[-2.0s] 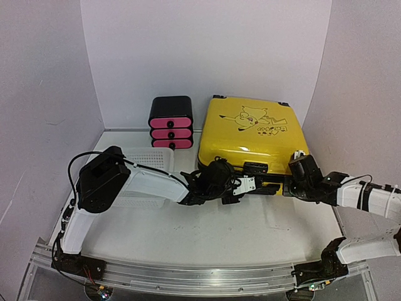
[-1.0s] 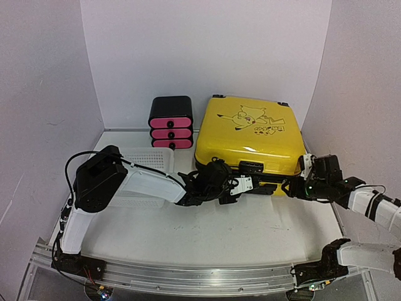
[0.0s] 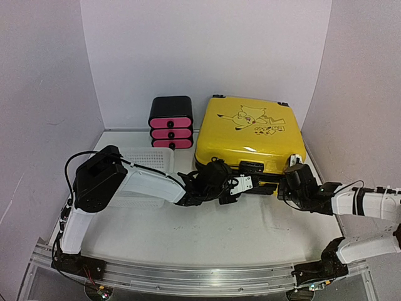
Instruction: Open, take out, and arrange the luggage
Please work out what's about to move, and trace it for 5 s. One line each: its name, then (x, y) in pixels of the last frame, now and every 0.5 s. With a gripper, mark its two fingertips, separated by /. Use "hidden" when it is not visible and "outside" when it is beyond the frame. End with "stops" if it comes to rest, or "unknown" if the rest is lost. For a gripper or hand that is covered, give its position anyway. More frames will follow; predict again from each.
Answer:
yellow Pikachu suitcase: (250, 145) (250, 145) (251, 145) (250, 145) (249, 145) (247, 146) (242, 148) (242, 148) (241, 148) stops
robot's left gripper: (240, 184)/(241, 189) (239, 184)/(240, 188) (238, 184)/(239, 189) (236, 184)/(237, 189) (233, 182)/(234, 187) (224, 185)/(226, 195) (244, 192)/(245, 211) (246, 189)/(246, 204) (245, 191)/(245, 200) (240, 190)/(240, 194) (239, 190)/(239, 194)
robot's right gripper: (283, 183)/(289, 183) (288, 184)/(288, 184) (296, 186)/(296, 186) (300, 185)/(300, 185) (299, 184)/(299, 184) (296, 184)/(296, 184) (288, 190)/(288, 189) (289, 190)/(289, 190) (289, 190)/(289, 190) (294, 187)/(294, 187) (293, 176)/(293, 176)

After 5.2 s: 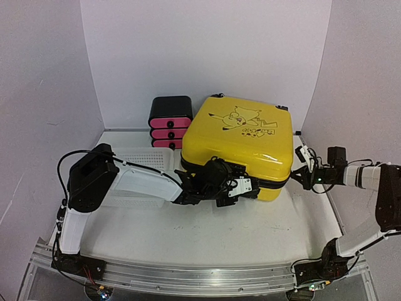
yellow Pikachu suitcase: (238, 147) (237, 147) (236, 148) (236, 148) (242, 148) (250, 147) (259, 146) stops
robot's left gripper: (238, 190)/(238, 193) (230, 188)/(234, 208) (190, 133)/(206, 140) (178, 130)/(194, 125) (189, 137)/(204, 134) (203, 137)/(218, 133) (211, 137)/(228, 137) (221, 153)/(237, 166) (254, 188)/(263, 196) (257, 183)/(262, 186) (257, 179)/(261, 181)
robot's right gripper: (292, 174)/(293, 174) (313, 157)/(332, 162) (302, 149)/(315, 166) (293, 138)/(306, 155) (290, 140)/(304, 157) (292, 149)/(304, 166) (296, 158)/(309, 175) (302, 159)/(319, 171) stops

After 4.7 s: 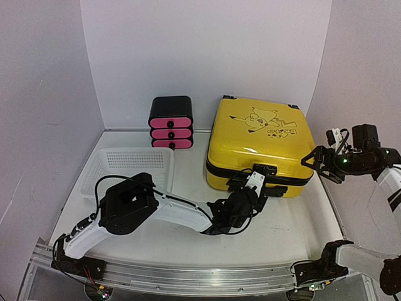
robot's left gripper: (257, 181)/(263, 184) (255, 179)/(262, 182) (257, 180)/(258, 180) (247, 185)/(247, 185) (244, 190)/(252, 195) (252, 182)/(261, 186) (253, 182)/(259, 184) (253, 181)/(255, 182) (252, 183)/(252, 183) (232, 180)/(233, 180) (220, 177)/(221, 178)
robot's right gripper: (302, 161)/(318, 171) (302, 161)/(318, 171) (302, 161)/(318, 171) (288, 183)/(306, 176) (284, 192)/(298, 175) (291, 180)/(310, 167) (296, 176)/(315, 162) (295, 173)/(315, 160) (293, 175)/(313, 162) (286, 192)/(300, 172) (264, 209)/(265, 188)

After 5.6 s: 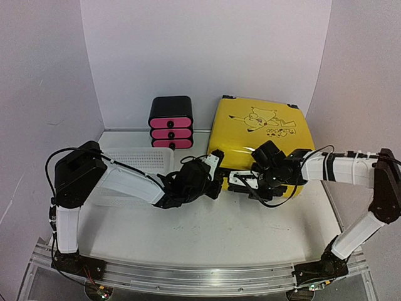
yellow Pikachu suitcase: (261, 146) (260, 146) (260, 146) (265, 151) (270, 159) (273, 168) (271, 169) (264, 172) (267, 174) (272, 173) (278, 172)
robot's left gripper: (220, 177)/(220, 177) (219, 177)/(219, 177) (213, 176)/(214, 176) (208, 173)/(209, 173) (217, 179)/(217, 179) (208, 153)/(208, 153) (209, 148)/(209, 148) (201, 159)/(201, 159) (206, 170)/(206, 170) (224, 182)/(224, 182) (223, 189)/(224, 189)
robot's right gripper: (250, 197)/(252, 183) (248, 194)/(249, 187) (250, 193)/(251, 191) (258, 198)/(258, 195) (287, 218)/(286, 216) (293, 227)/(292, 225) (302, 241)/(297, 214) (308, 176)/(334, 171) (311, 163)/(333, 178) (313, 142)/(336, 148) (274, 150)/(298, 142)

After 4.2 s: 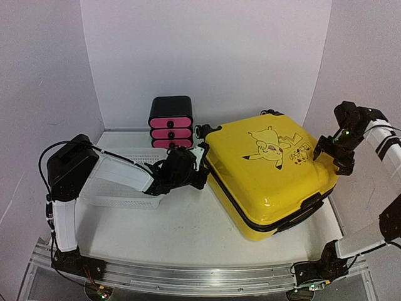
yellow Pikachu suitcase: (269, 174) (274, 173) (277, 173) (276, 174) (276, 174) (275, 174) (275, 174) (274, 174) (274, 174) (274, 173) (270, 170)
robot's left gripper: (208, 173)/(209, 173) (225, 186)/(226, 186) (224, 190)/(225, 190) (235, 204)/(236, 205) (233, 204)/(234, 204) (217, 193)/(218, 193) (210, 185)/(210, 185) (208, 174)/(208, 174) (187, 161)/(204, 171) (207, 125)/(222, 135) (221, 142)/(233, 148)
robot's right gripper: (313, 159)/(335, 173) (310, 141)/(334, 145) (263, 148)/(286, 138) (208, 158)/(222, 139) (207, 164)/(213, 148) (205, 159)/(212, 151) (203, 152)/(210, 148) (203, 148)/(210, 146) (239, 129)/(261, 133) (322, 148)/(343, 161) (318, 156)/(334, 174)

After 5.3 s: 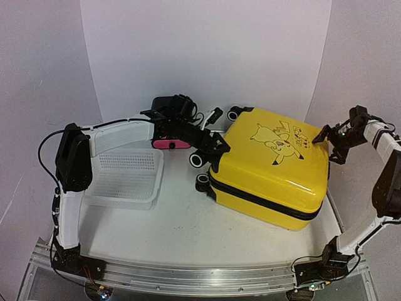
yellow Pikachu suitcase: (268, 167) (274, 162) (275, 165) stops
robot's left gripper: (219, 148)/(230, 152) (226, 170)/(239, 172) (214, 162)/(225, 165) (217, 177)/(222, 179) (219, 192)/(221, 190) (219, 193)/(222, 191) (218, 192)/(221, 190) (184, 175)/(190, 191) (217, 195)/(223, 217) (225, 194)/(232, 210) (231, 197)/(235, 207)
robot's right gripper: (312, 142)/(327, 158) (303, 126)/(318, 138) (299, 128)/(319, 136) (261, 171)/(279, 163) (243, 202)/(246, 171) (227, 213)/(220, 181) (220, 197)/(216, 178) (223, 199)/(221, 178) (223, 198)/(223, 178) (224, 198)/(224, 178) (227, 198)/(228, 178)

